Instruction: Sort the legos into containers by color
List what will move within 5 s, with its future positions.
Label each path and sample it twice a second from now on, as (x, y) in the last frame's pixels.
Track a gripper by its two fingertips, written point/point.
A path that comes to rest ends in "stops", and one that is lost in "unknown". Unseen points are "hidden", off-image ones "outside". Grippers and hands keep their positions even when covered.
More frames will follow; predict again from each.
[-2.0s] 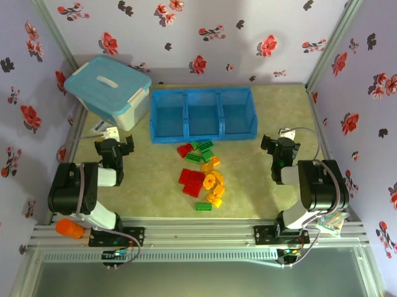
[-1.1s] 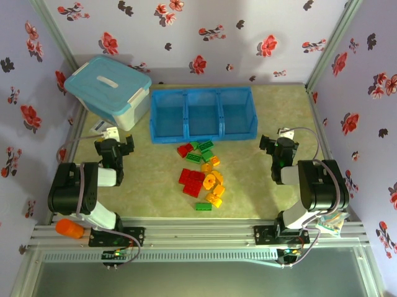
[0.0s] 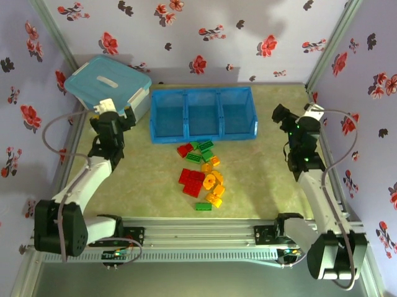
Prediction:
robot's left gripper: (102, 116)/(125, 109) (131, 141)/(151, 138) (154, 163)/(171, 162) (176, 171)/(188, 173) (178, 172)/(189, 174) (179, 170)/(188, 172) (173, 169)/(186, 171) (175, 173)/(183, 174) (174, 170)/(180, 171) (175, 153)/(182, 154) (164, 138)/(171, 137)
robot's right gripper: (283, 107)/(303, 118) (262, 135)/(279, 144) (251, 147)/(267, 154) (244, 148)/(261, 154) (244, 148)/(261, 154) (244, 148)/(261, 154) (241, 148)/(258, 153) (240, 148)/(257, 153) (240, 147)/(257, 152) (240, 148)/(257, 153) (238, 151)/(255, 156)

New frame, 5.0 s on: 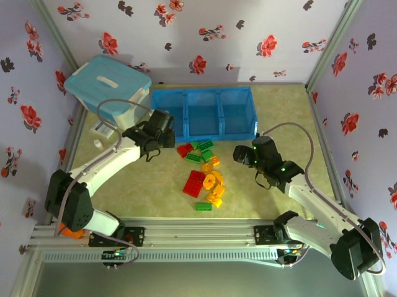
small yellow brick: (219, 191) (219, 191) (219, 191) (219, 191) (219, 191) (219, 191) hidden hidden hidden hidden (238, 125)
robot's left gripper: (164, 137)/(170, 137) (158, 125)/(165, 124) (160, 123)/(166, 122) (156, 113)/(172, 112) (146, 132)/(162, 131) (150, 161)/(164, 160) (156, 165)/(170, 165) (156, 165)/(171, 166) (162, 168)/(176, 171) (171, 177)/(184, 182) (181, 192)/(193, 201)
robot's right gripper: (238, 151)/(255, 156) (233, 155)/(250, 159) (232, 156)/(248, 159) (230, 160)/(246, 162) (222, 168)/(238, 168) (214, 185)/(229, 183) (214, 190)/(228, 188) (216, 187)/(226, 186) (233, 148)/(243, 149) (238, 117)/(248, 119) (232, 111)/(250, 114)

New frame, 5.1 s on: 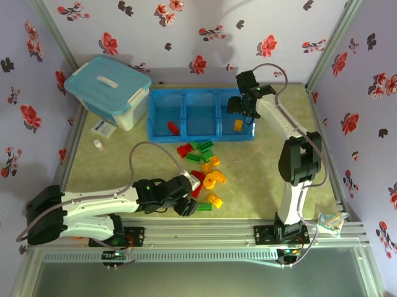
long green brick: (203, 207) (203, 207) hidden hidden hidden hidden hidden hidden (205, 119) stops
robot's left gripper: (183, 194)/(195, 204) (202, 201)/(210, 214) (206, 202)/(212, 215) (202, 201)/(209, 214) (203, 204)/(206, 210) (198, 170)/(202, 174) (192, 124)/(198, 126) (190, 111)/(201, 114) (182, 117)/(196, 121) (166, 146)/(180, 149) (159, 158)/(173, 160)
robot's right gripper: (232, 110)/(250, 113) (235, 115)/(253, 119) (236, 129)/(254, 133) (238, 135)/(255, 139) (239, 138)/(256, 142) (242, 153)/(258, 158) (239, 167)/(254, 172) (237, 168)/(252, 173) (233, 170)/(249, 174) (219, 172)/(233, 170) (216, 175)/(228, 171)

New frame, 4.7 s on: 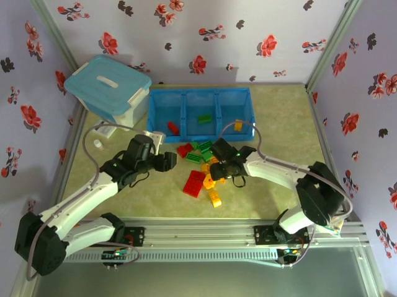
curved yellow brick: (219, 177) (219, 177) (219, 177) (219, 178) (219, 178) hidden hidden (217, 169) stops
long red brick: (191, 191) (191, 191) (191, 191) (191, 191) (189, 189) (185, 186) stops
small yellow brick: (215, 161) hidden hidden hidden hidden hidden hidden (207, 159) stops
long green brick: (206, 146) (206, 146) (206, 146) (206, 146) (206, 146) (205, 146) (202, 145) (199, 145) stops
small green brick: (194, 145) (194, 145) (194, 145) (194, 145) (194, 145) (194, 145) (191, 145) (187, 145) stops
small green brick: (207, 155) hidden hidden (207, 155) (207, 155) hidden (203, 156) (199, 155) stops
robot's left gripper: (161, 153)/(175, 156) (159, 158)/(172, 160) (159, 159)/(172, 161) (161, 160)/(174, 163) (165, 163)/(178, 166) (165, 163)/(178, 166) (166, 164)/(179, 167) (166, 164)/(179, 167) (166, 164)/(179, 168) (165, 162)/(178, 165) (164, 162)/(177, 165)
robot's right gripper: (216, 174)/(230, 171) (214, 174)/(226, 170) (214, 172)/(225, 169) (217, 172)/(228, 169) (217, 178)/(227, 175) (215, 176)/(226, 173) (219, 168)/(232, 165) (213, 166)/(224, 163) (216, 164)/(228, 162) (211, 170)/(225, 165) (214, 171)/(222, 168)

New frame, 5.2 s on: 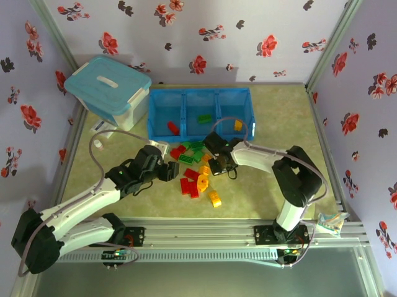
small yellow brick: (238, 125) (238, 125) (238, 125) (230, 124) stops
curved yellow brick: (217, 169) hidden hidden (240, 128) stops
small red brick: (176, 153) (176, 153) (176, 153) (176, 153) (176, 153) (176, 153) hidden hidden hidden hidden (167, 110)
robot's left gripper: (164, 162)/(177, 165) (164, 164)/(177, 168) (150, 160)/(167, 161) (152, 161)/(169, 161) (162, 156)/(176, 156) (168, 151)/(181, 152) (170, 152)/(182, 153) (170, 151)/(177, 152) (160, 135)/(167, 136) (155, 122)/(169, 122) (161, 131)/(177, 133)
robot's right gripper: (217, 170)/(223, 167) (235, 138)/(243, 138) (244, 118)/(252, 119) (237, 126)/(252, 128) (231, 148)/(245, 150) (235, 158)/(249, 161) (236, 159)/(249, 162) (236, 161)/(250, 164) (236, 162)/(249, 165) stops

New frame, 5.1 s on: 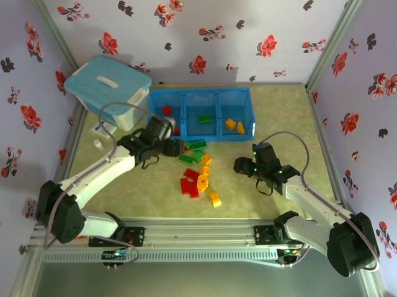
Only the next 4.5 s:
long red brick: (185, 186) (185, 186) (184, 182) hidden hidden hidden hidden hidden (159, 129) hidden
robot's left gripper: (165, 143)/(180, 145) (173, 185)/(184, 186) (180, 183)/(188, 184) (162, 174)/(176, 174) (166, 178)/(179, 179) (167, 176)/(173, 177) (160, 151)/(167, 151) (159, 125)/(165, 125) (156, 121)/(170, 120) (166, 140)/(180, 141)

